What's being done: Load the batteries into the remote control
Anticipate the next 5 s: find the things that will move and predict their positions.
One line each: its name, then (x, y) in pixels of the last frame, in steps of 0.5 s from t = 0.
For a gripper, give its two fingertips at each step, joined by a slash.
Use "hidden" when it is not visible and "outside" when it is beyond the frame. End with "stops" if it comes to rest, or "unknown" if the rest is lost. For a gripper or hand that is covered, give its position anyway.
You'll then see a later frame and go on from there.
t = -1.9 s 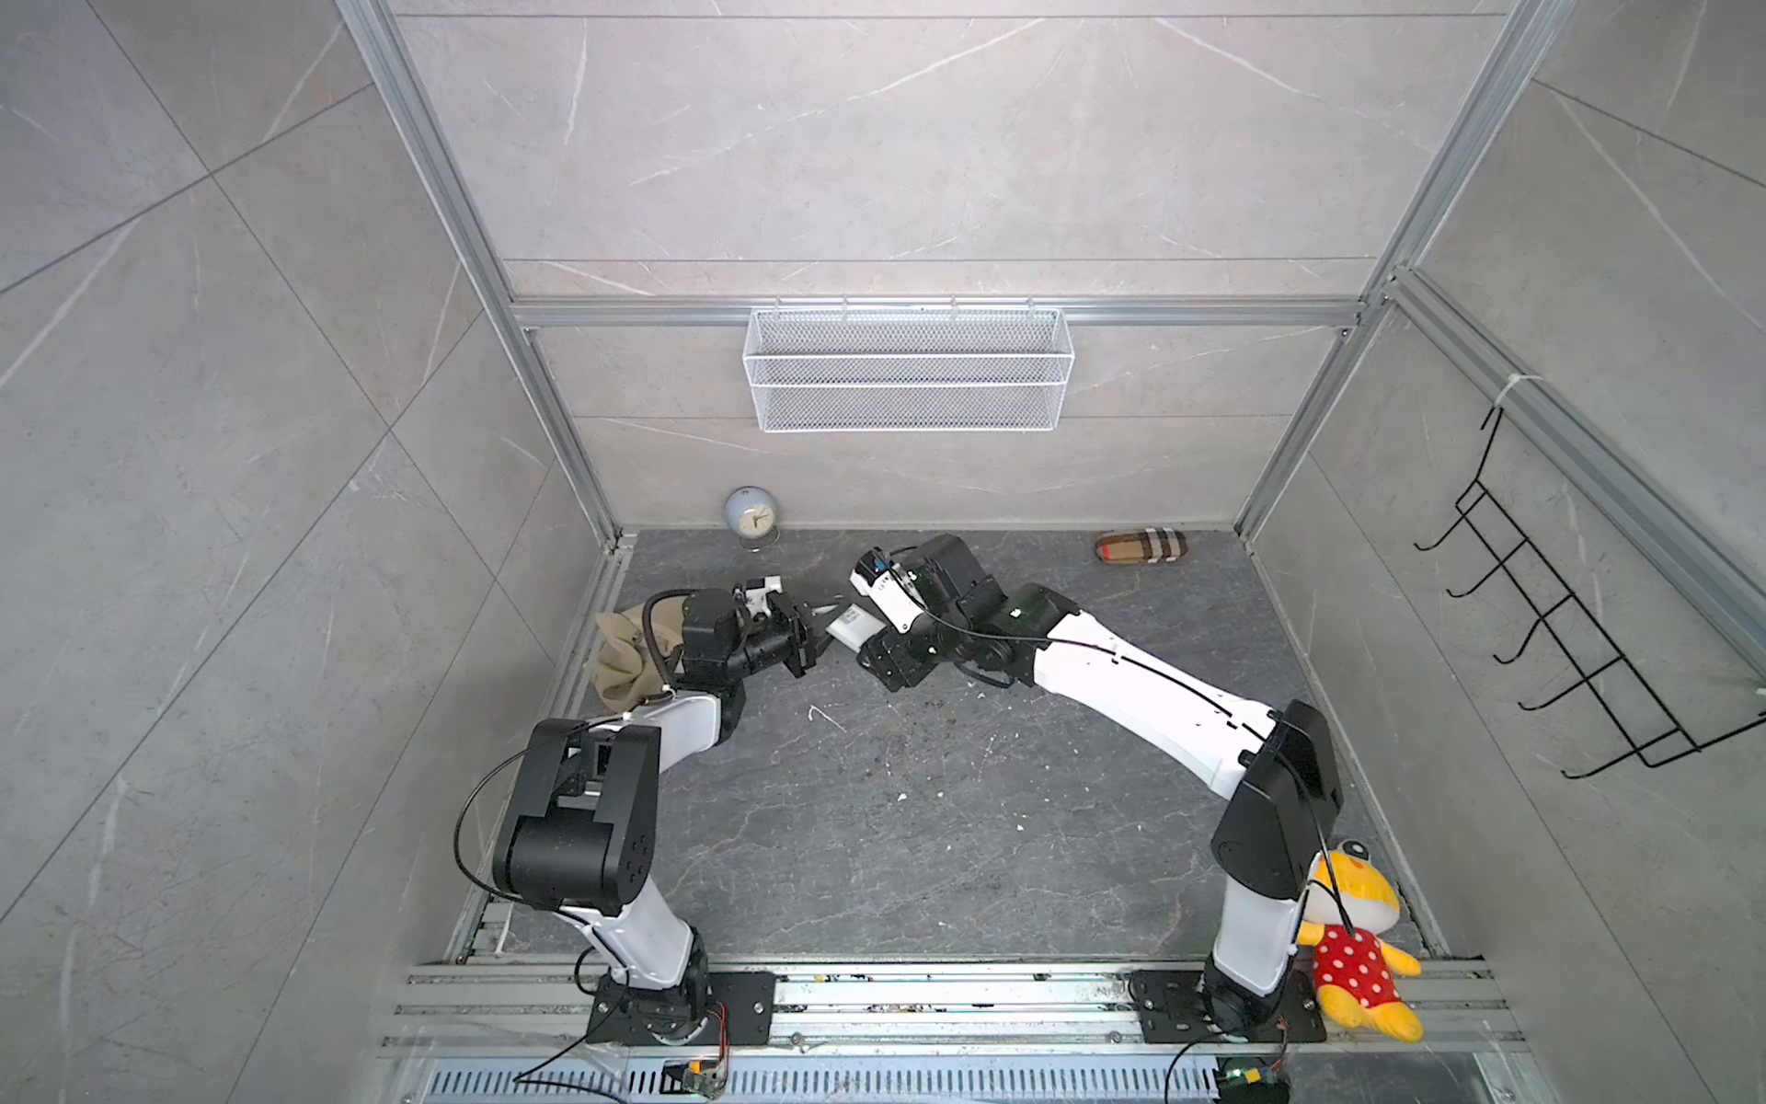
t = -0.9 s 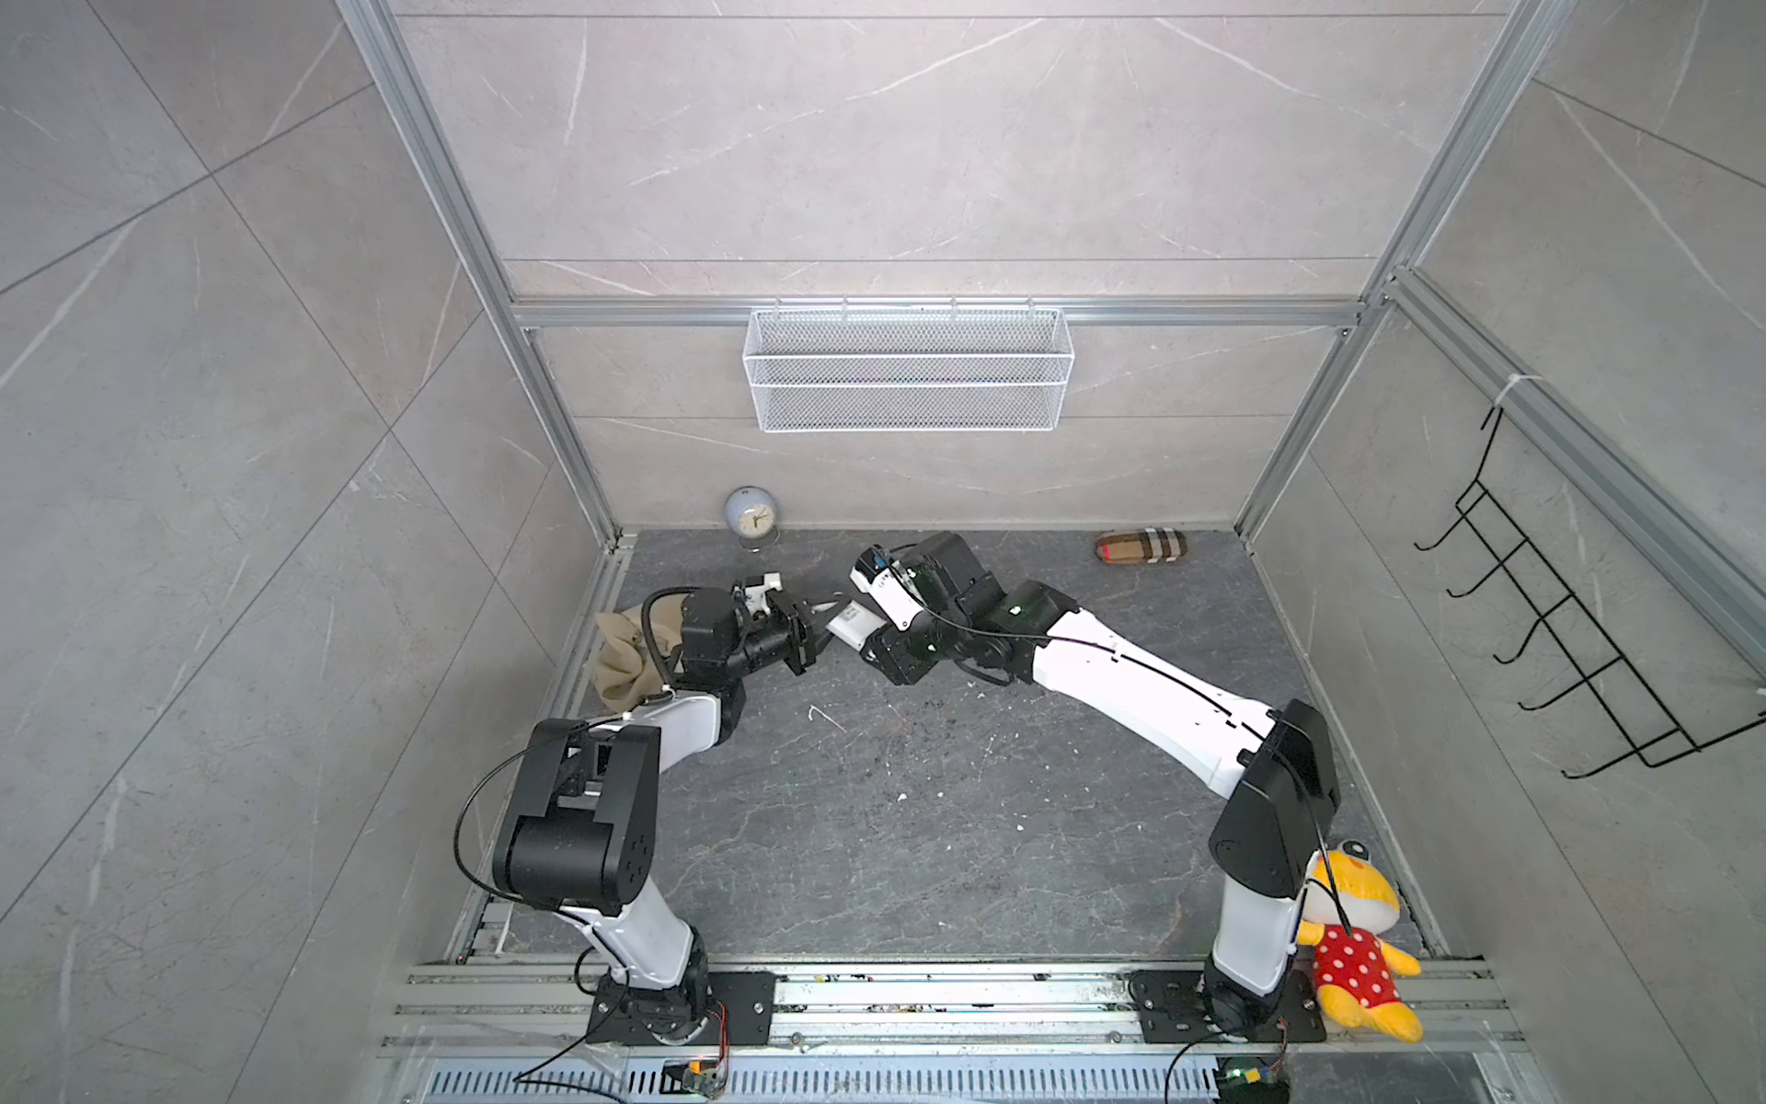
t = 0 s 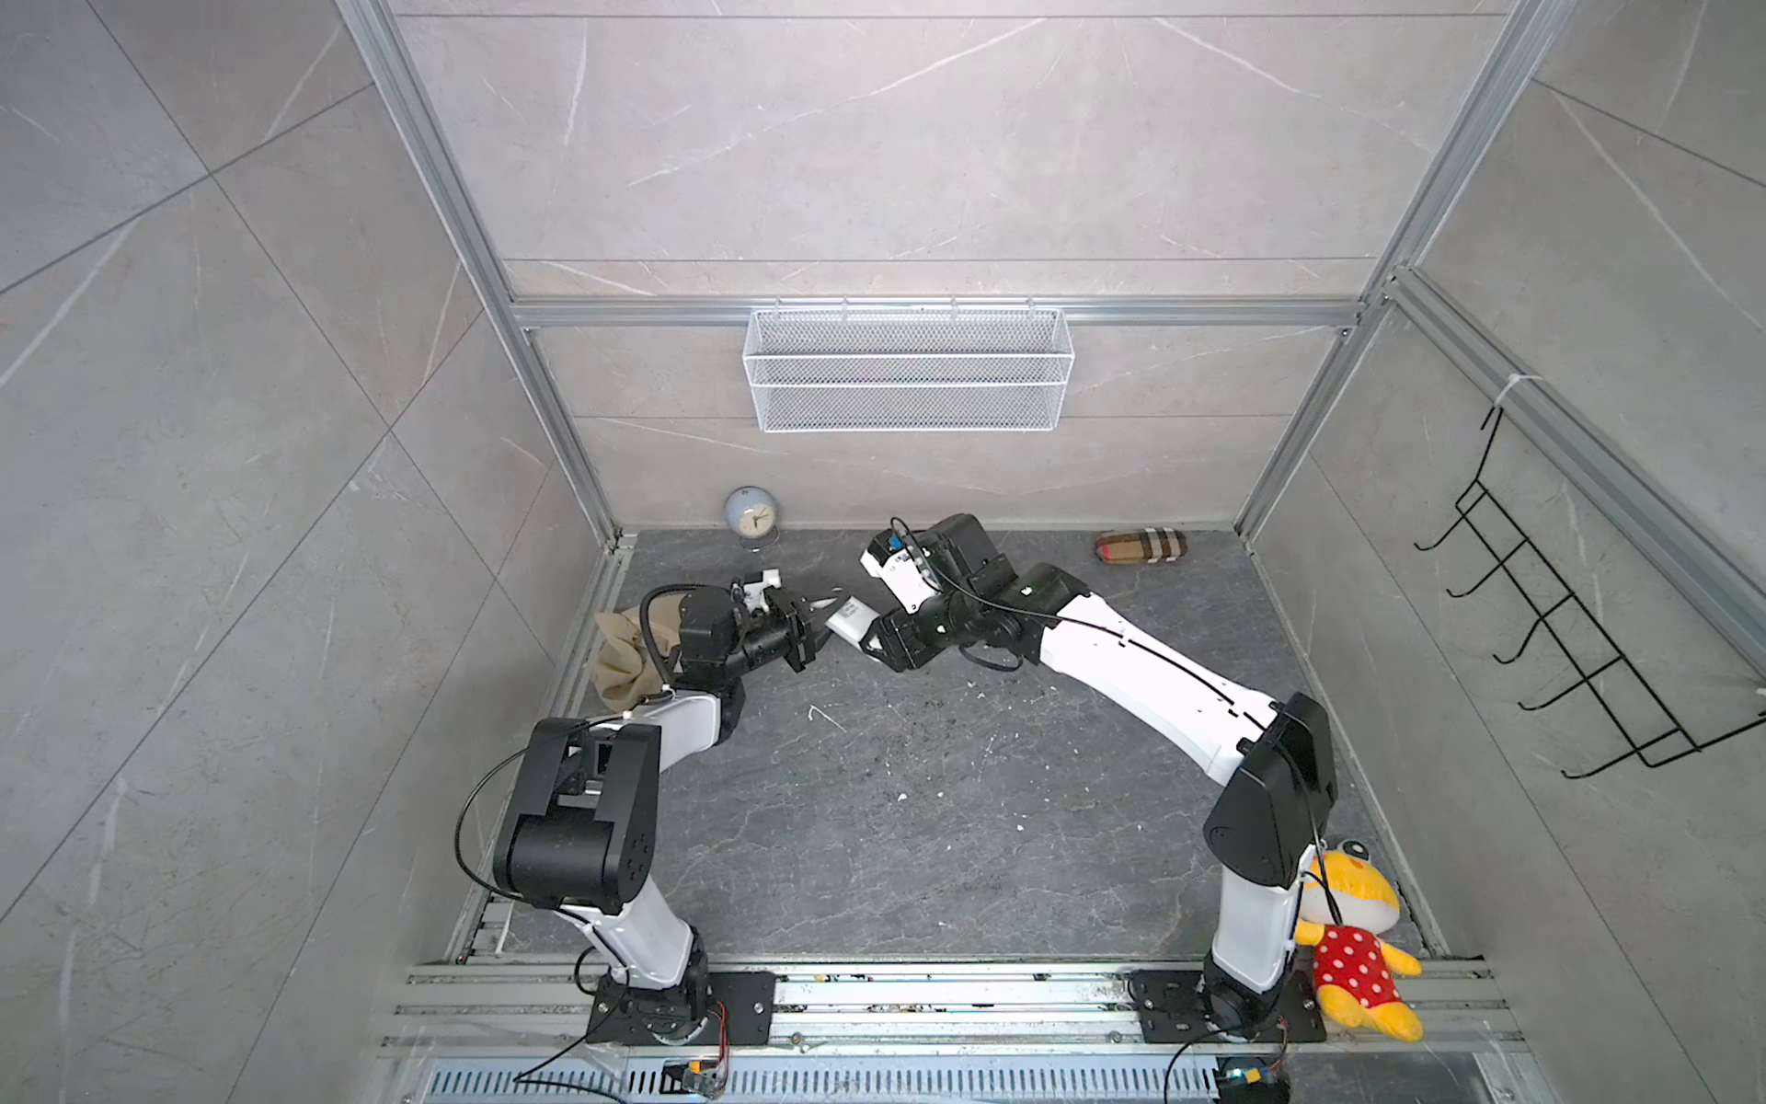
robot's right gripper: (863, 648)/(893, 628) (858, 654)/(892, 633) (852, 658)/(903, 625) (934, 589)/(988, 593) (902, 584)/(931, 626) (881, 590)/(896, 624) (877, 593)/(889, 624) (869, 585)/(881, 614) (864, 596)/(873, 617) stops

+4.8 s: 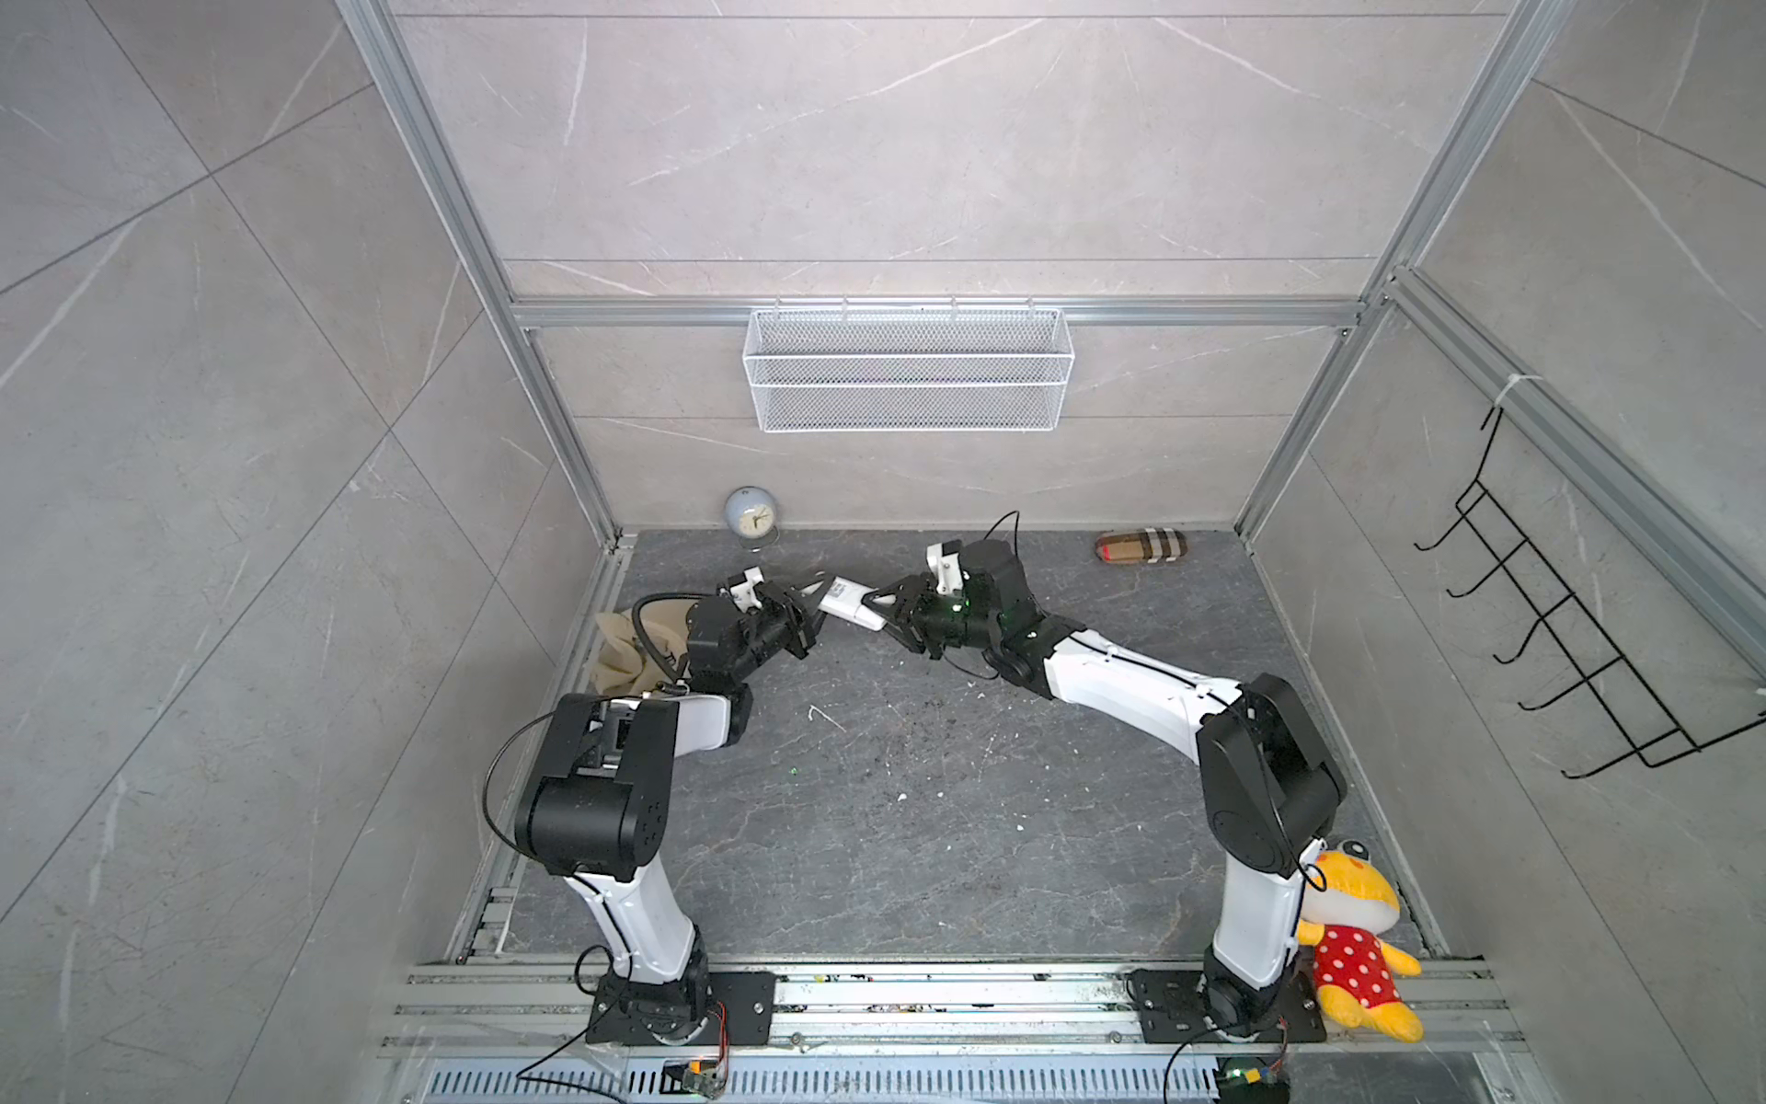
robot's right gripper: (862, 601)/(872, 617) (863, 600)/(872, 614) (858, 597)/(869, 611) (850, 595)/(876, 625) (897, 581)/(936, 604) (913, 631)/(966, 634) (901, 635)/(956, 634) (891, 637)/(947, 635) (893, 644)/(950, 637) (908, 644)/(968, 632) (862, 635)/(912, 613)

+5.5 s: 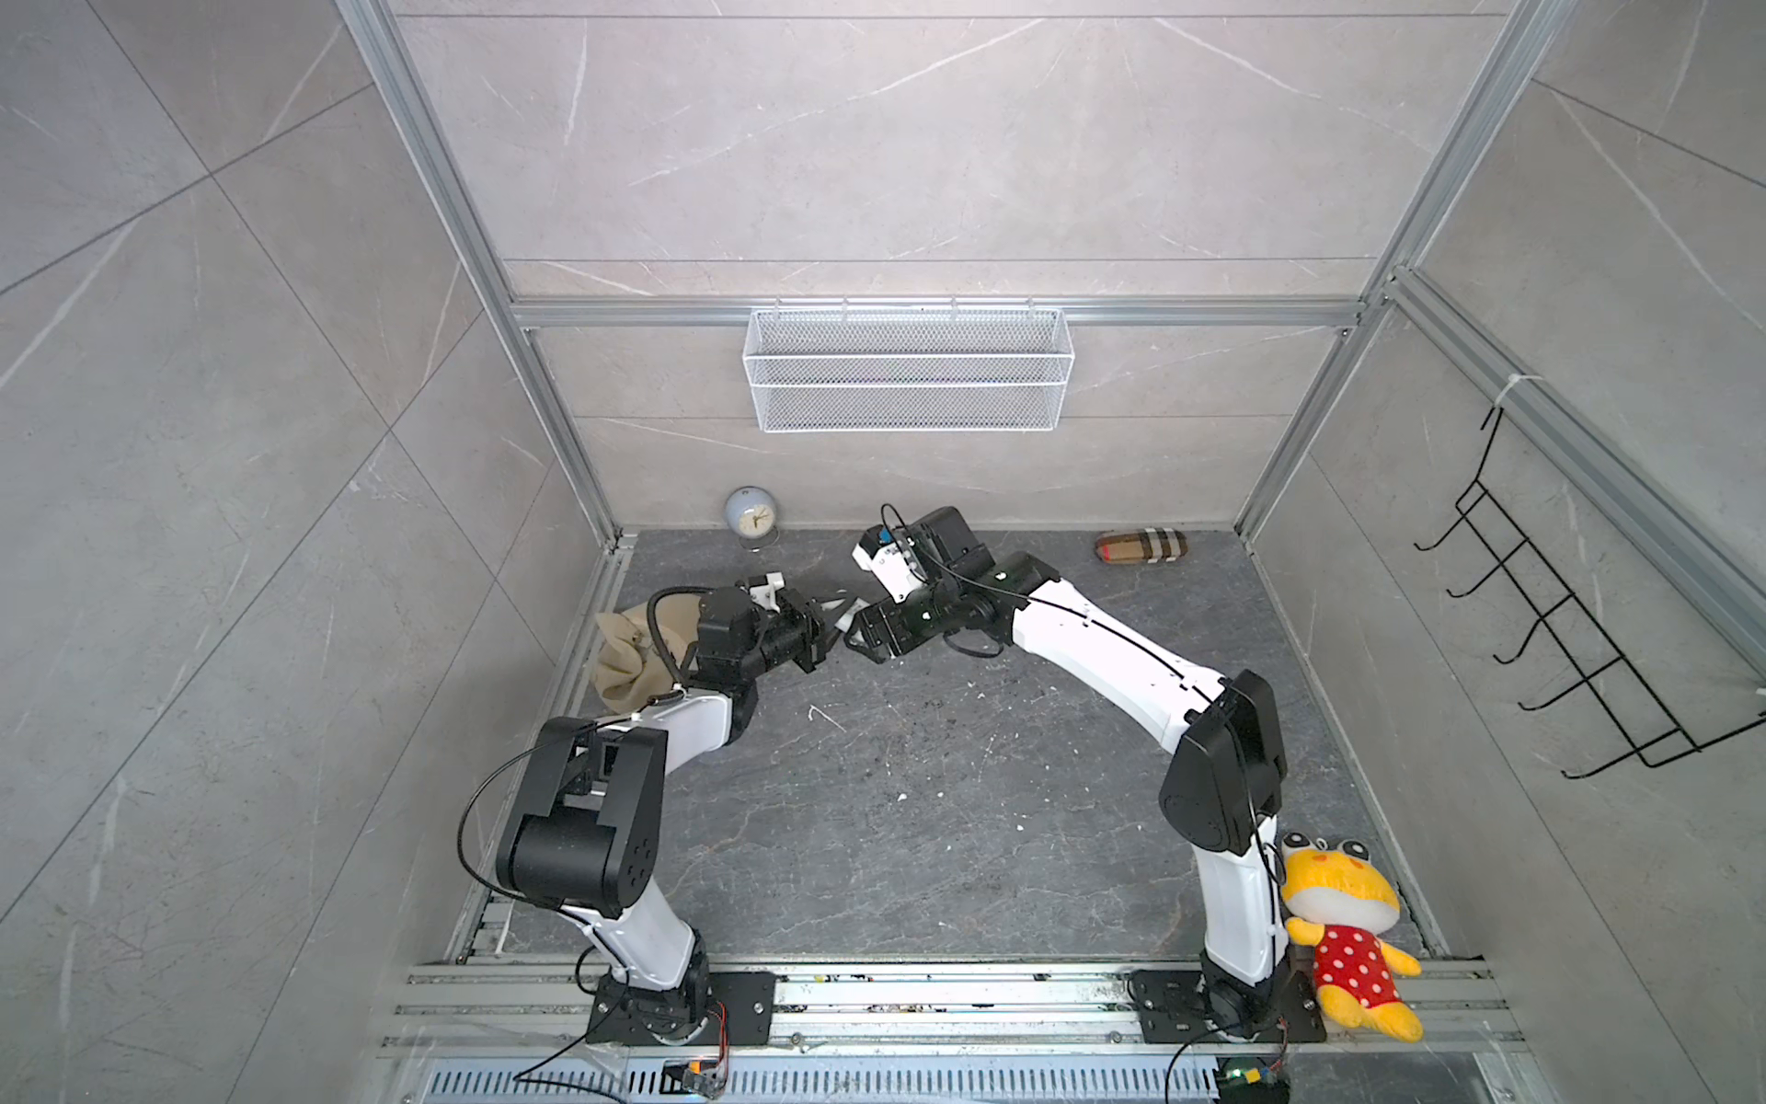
white remote control: (864, 632) (862, 630) (861, 628) (896, 615) (895, 595) (881, 598) (875, 607) (872, 610) (871, 617) (869, 626) (868, 661)
robot's left gripper: (855, 607)/(855, 598) (856, 606)/(856, 597) (856, 612)/(856, 595) (846, 614)/(847, 572) (857, 606)/(856, 561) (870, 599)/(863, 559) (869, 590)/(860, 555) (868, 585)/(860, 561) (867, 587)/(860, 562) (863, 610)/(864, 583) (866, 638)/(891, 618)
robot's right gripper: (847, 642)/(888, 620) (853, 640)/(885, 622) (851, 641)/(881, 626) (894, 625)/(922, 631) (878, 598)/(892, 617) (866, 594)/(877, 615) (857, 602)/(867, 624) (853, 599)/(862, 621) (850, 600)/(866, 629) (877, 607)/(906, 634) (928, 634)/(969, 653)

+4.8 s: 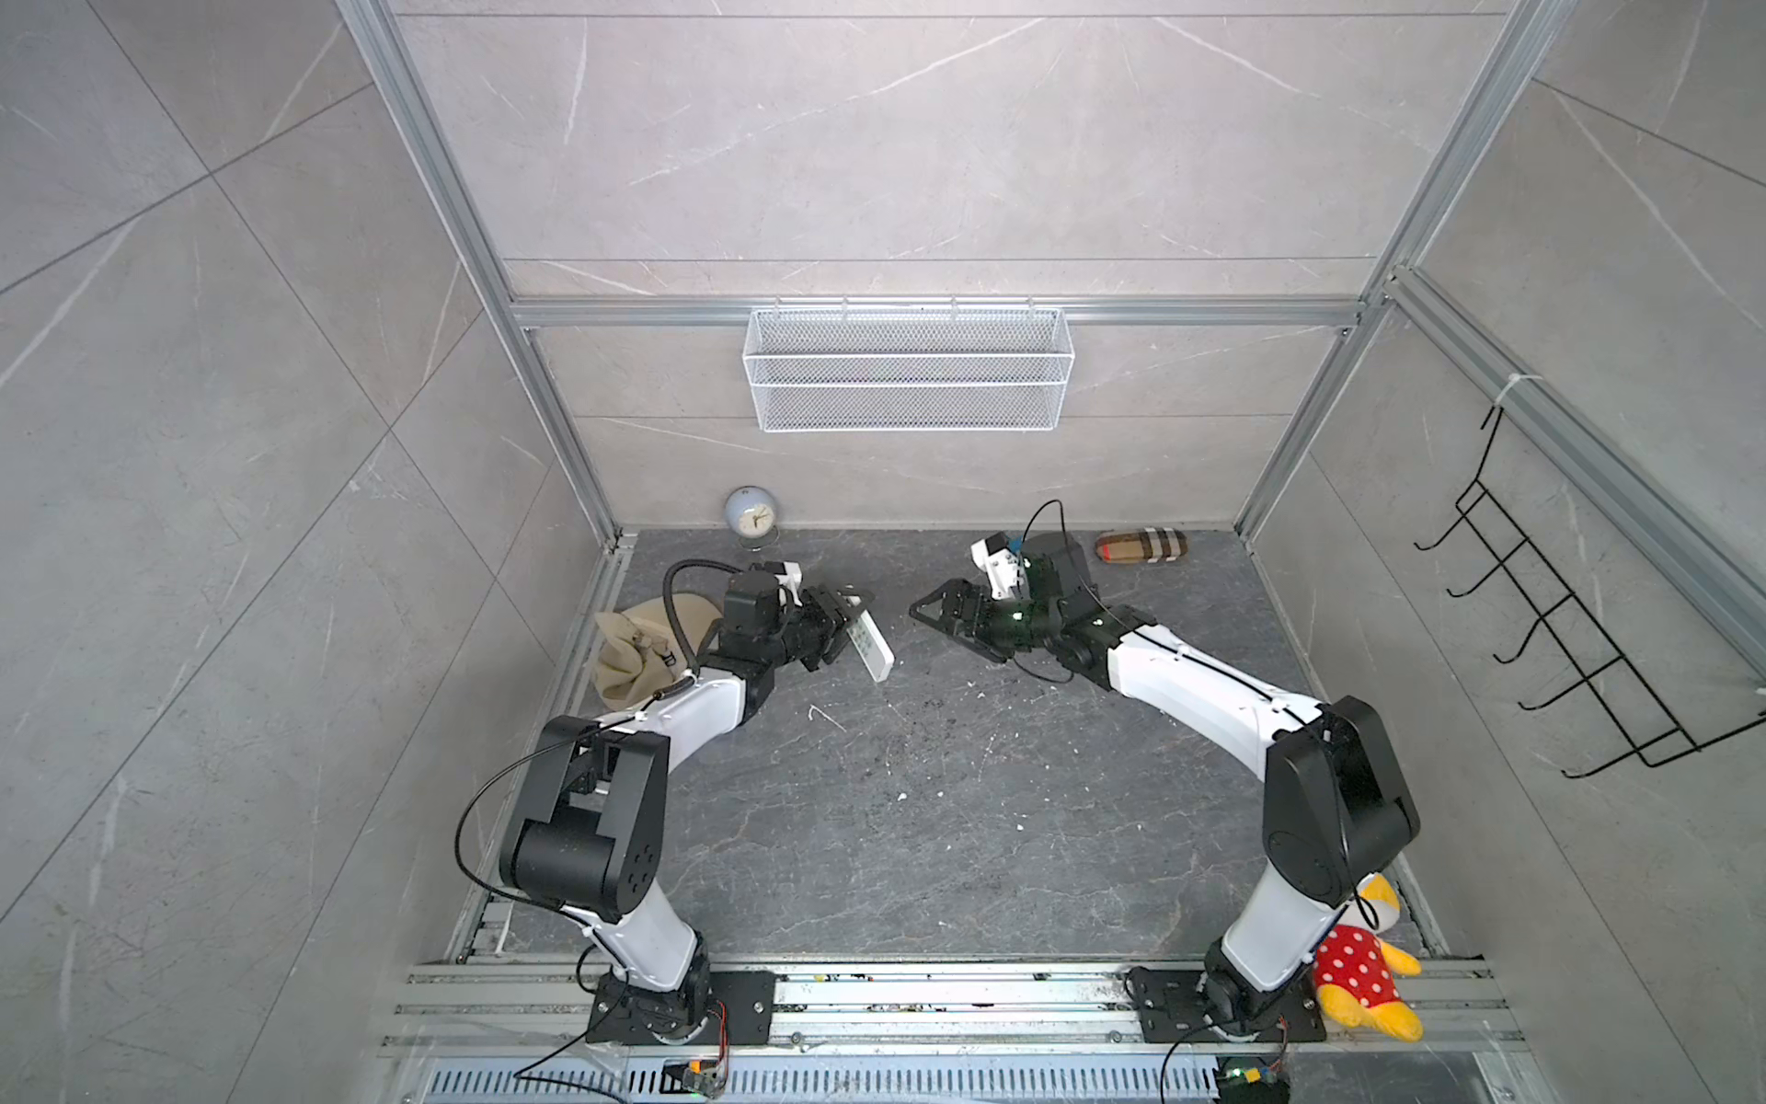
white remote control: (866, 640) (869, 684) (833, 707) stops
robot's left gripper: (860, 624)/(873, 599) (855, 661)/(887, 649) (820, 683)/(855, 680) (820, 689)/(855, 687) (819, 689)/(855, 687) (807, 688)/(867, 685) (779, 623)/(850, 620) (744, 671)/(815, 677) (694, 698)/(766, 701) (659, 709)/(731, 700) (658, 712)/(728, 702)
robot's right gripper: (911, 612)/(947, 633) (933, 643)/(976, 661) (933, 641)/(974, 662) (928, 635)/(967, 655) (932, 632)/(970, 654) (962, 636)/(1007, 655) (1098, 633)/(1170, 646) (1132, 673)/(1204, 685) (1132, 666)/(1201, 678) (1121, 675)/(1190, 682) (1121, 675)/(1190, 682)

